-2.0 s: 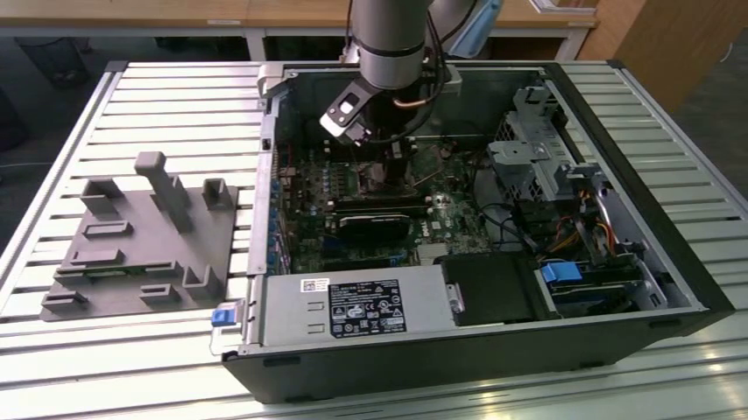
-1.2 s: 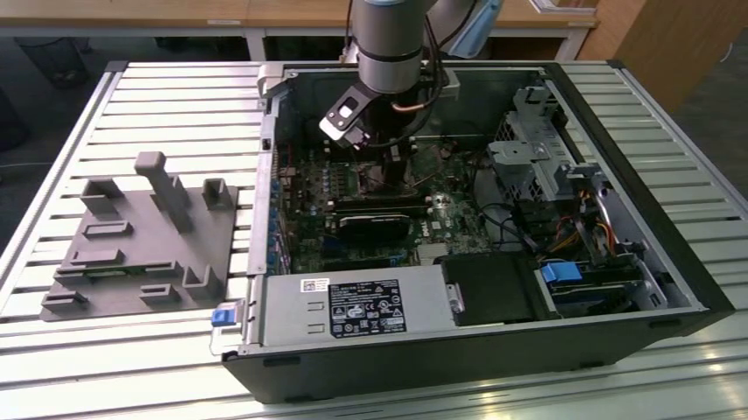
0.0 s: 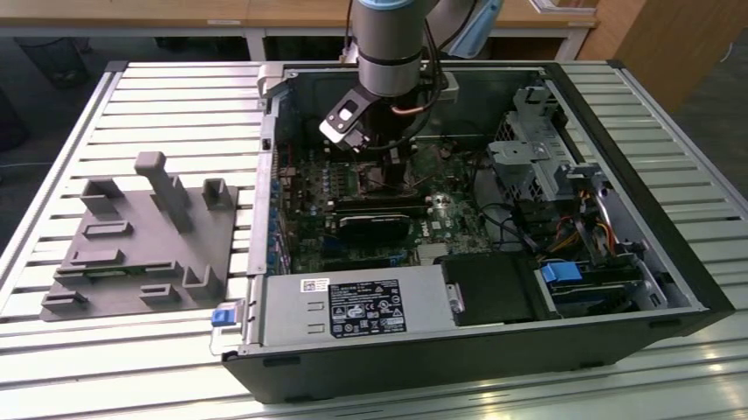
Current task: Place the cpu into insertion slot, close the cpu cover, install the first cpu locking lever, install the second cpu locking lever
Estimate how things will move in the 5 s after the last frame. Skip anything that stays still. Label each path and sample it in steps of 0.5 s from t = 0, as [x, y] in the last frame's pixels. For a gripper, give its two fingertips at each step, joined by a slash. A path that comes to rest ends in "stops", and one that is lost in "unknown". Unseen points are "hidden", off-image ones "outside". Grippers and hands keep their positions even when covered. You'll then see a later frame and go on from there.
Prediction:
gripper: [398, 212]/[393, 190] [398, 212]/[393, 190] [398, 213]/[392, 189] [398, 213]/[392, 188] [398, 210]/[392, 186] [397, 204]/[393, 188] [396, 198]/[394, 191] [396, 194]/[395, 194] stops

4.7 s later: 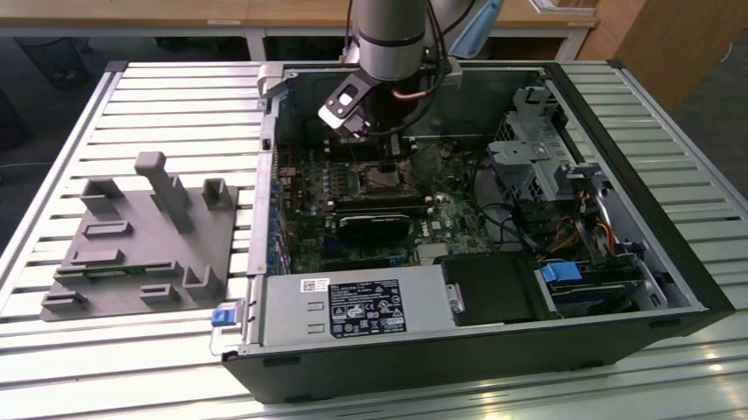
gripper: [396, 193]/[396, 192] [396, 191]/[396, 191] [396, 190]/[396, 190] [396, 189]/[396, 189] [396, 188]/[396, 188] [396, 187]/[396, 187] [396, 185]/[396, 185] [396, 184]/[396, 184] [396, 183]/[396, 183] [396, 180]/[396, 180] [396, 177]/[396, 176]

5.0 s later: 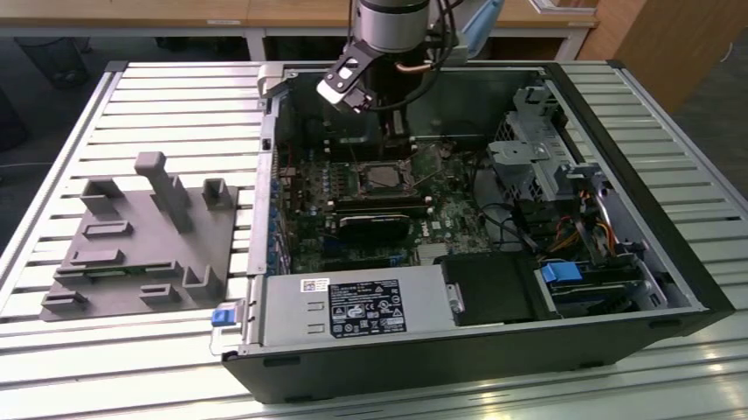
gripper: [396, 177]/[396, 176] [397, 171]/[397, 170] [397, 165]/[397, 165] [397, 166]/[397, 166] [398, 170]/[398, 170] [402, 170]/[401, 170] [406, 168]/[406, 168] [408, 166]/[408, 165] [417, 165]/[417, 164] [424, 164]/[424, 164] [430, 163]/[430, 163]

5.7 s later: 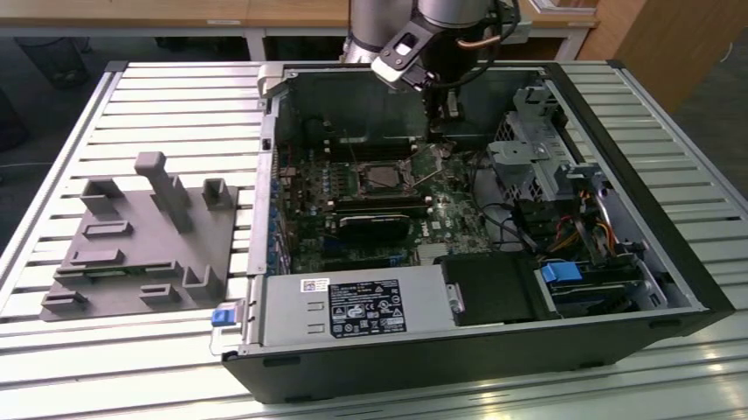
gripper: [442, 162]/[441, 162] [446, 163]/[446, 163] [446, 166]/[446, 165] [447, 168]/[447, 168] [447, 169]/[447, 168] [450, 169]/[450, 169] [454, 170]/[454, 170] [458, 171]/[458, 170] [460, 172]/[460, 172] stops

